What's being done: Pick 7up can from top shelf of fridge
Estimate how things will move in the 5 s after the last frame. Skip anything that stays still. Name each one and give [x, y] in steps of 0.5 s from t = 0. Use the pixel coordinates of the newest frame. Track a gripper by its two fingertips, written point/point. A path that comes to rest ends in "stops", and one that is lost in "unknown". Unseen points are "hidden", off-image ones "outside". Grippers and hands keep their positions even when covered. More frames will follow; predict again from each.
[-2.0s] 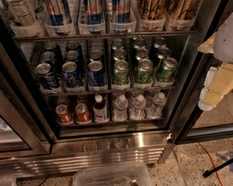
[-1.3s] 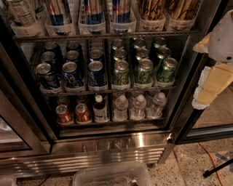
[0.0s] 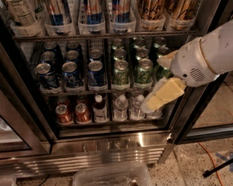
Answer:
robot gripper with yellow fingers: [143, 110]/[158, 61] [139, 118]/[162, 67] [138, 113]/[166, 64] [131, 109]/[164, 65] [117, 103]/[161, 66] [110, 96]/[161, 67] [113, 87]/[170, 67] [110, 84]/[168, 66] [101, 77]/[160, 64] [86, 78]/[148, 61] [72, 84]/[134, 60]

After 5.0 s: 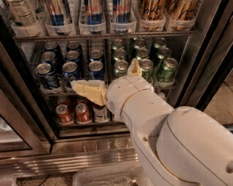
robot gripper with yellow fingers: [72, 84]/[134, 60] [59, 84]/[122, 55] [47, 76]/[114, 48] [46, 74]/[112, 46] [36, 67]/[103, 40] [18, 61]/[87, 34] [8, 59]/[78, 29] [2, 51]/[69, 22] [0, 41]/[59, 16] [0, 40]/[62, 17] [0, 40]/[63, 21]

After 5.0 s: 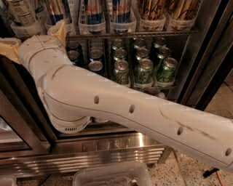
robot gripper with yellow fingers: [0, 40]/[63, 21] [9, 31]/[63, 20] [11, 28]/[61, 20] [3, 33]/[58, 20] [11, 30]/[44, 22] [7, 31]/[47, 21] [5, 31]/[48, 21] [1, 33]/[48, 21] [0, 29]/[47, 17] [0, 24]/[45, 12] [1, 19]/[45, 9]

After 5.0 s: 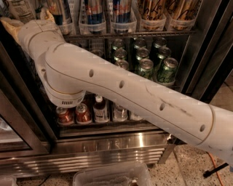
robot gripper with yellow fingers: [1, 19]/[45, 9] [2, 16]/[44, 7] [1, 14]/[43, 5] [1, 13]/[41, 4] [0, 12]/[39, 4] [0, 10]/[38, 2] [0, 9]/[36, 1] [2, 7]/[36, 1] [3, 6]/[36, 1] stops

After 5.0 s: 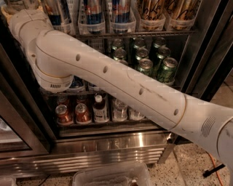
silver 7up can: [22, 9] [21, 8] [20, 6] [18, 3] [16, 1] [12, 3] [12, 10] [19, 24] [25, 35] [30, 43] [35, 52]
robot gripper with yellow fingers: [3, 6]/[36, 1] [2, 5]/[36, 1] [0, 3]/[36, 0] [0, 2]/[34, 0] [0, 0]/[32, 0] [0, 4]/[28, 1] [0, 15]/[28, 3] [2, 28]/[36, 19] [6, 39]/[43, 30] [12, 48]/[49, 38] [17, 57]/[55, 46]

